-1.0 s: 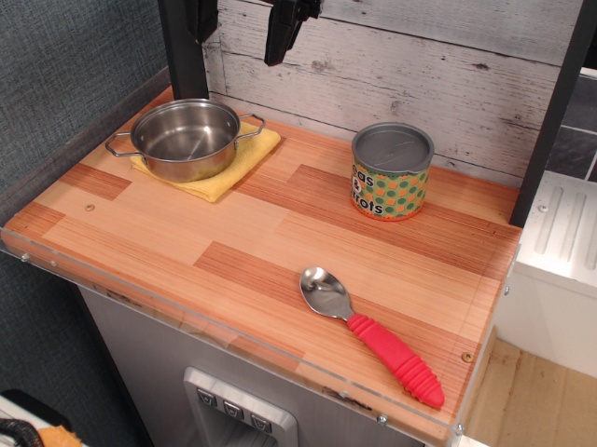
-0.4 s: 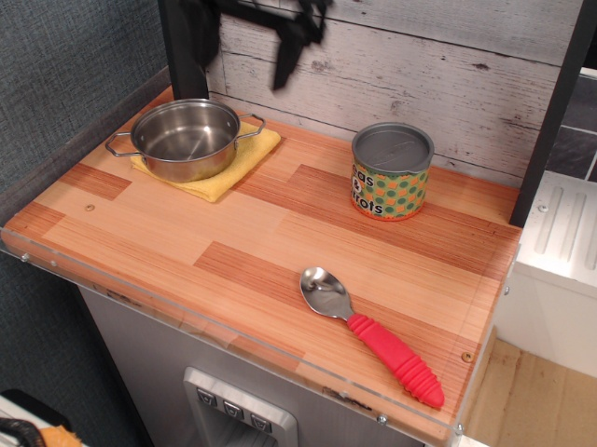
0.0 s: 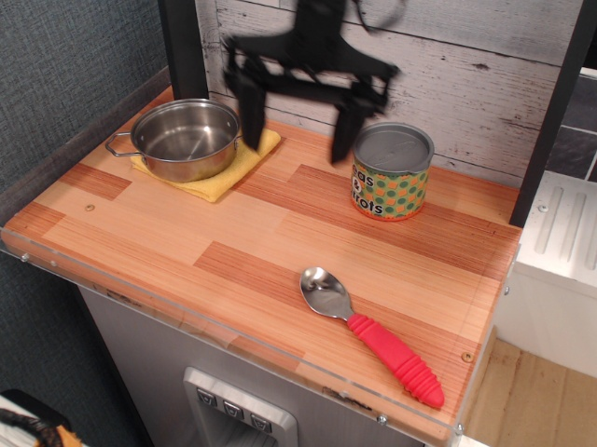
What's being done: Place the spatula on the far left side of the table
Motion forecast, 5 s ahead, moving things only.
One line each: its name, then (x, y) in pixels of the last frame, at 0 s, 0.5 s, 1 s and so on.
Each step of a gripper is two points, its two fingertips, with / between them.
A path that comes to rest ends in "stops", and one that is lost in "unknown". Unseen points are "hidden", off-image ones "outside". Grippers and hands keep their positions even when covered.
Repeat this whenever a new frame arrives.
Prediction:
spoon with red handle: (371, 336) (371, 336) (371, 336) (371, 336) (371, 336) (371, 336) (374, 335) (350, 316) (274, 259) (192, 236) (147, 227)
black robot gripper: (253, 150)/(337, 162) (320, 240)/(398, 229) (353, 309)/(421, 277) (359, 337)/(423, 303) (361, 360)/(421, 325) (360, 376)/(418, 341) (370, 366)/(408, 346) (345, 345)/(382, 329) (271, 291)/(307, 273) (184, 267)/(219, 248) (138, 255)/(173, 239)

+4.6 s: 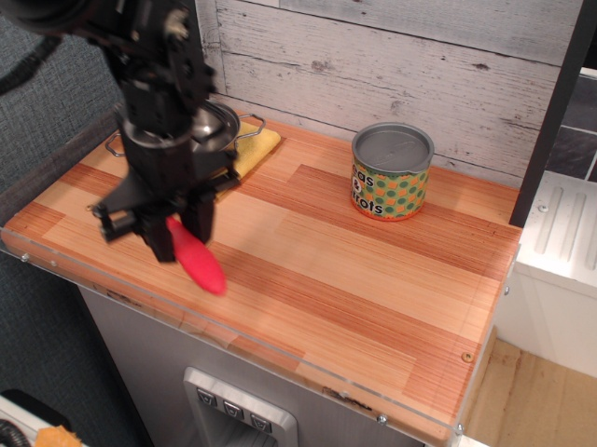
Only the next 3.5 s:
spoon with red handle: (175, 232) (140, 225) (105, 219) (106, 217) (110, 217) stops
black robot gripper: (167, 262)/(201, 243) (131, 254)/(166, 237) (95, 246)/(130, 232) (94, 242)/(131, 229) (97, 239)/(137, 226) (74, 232)/(140, 213) (78, 179)/(152, 171) (109, 125)/(187, 131)

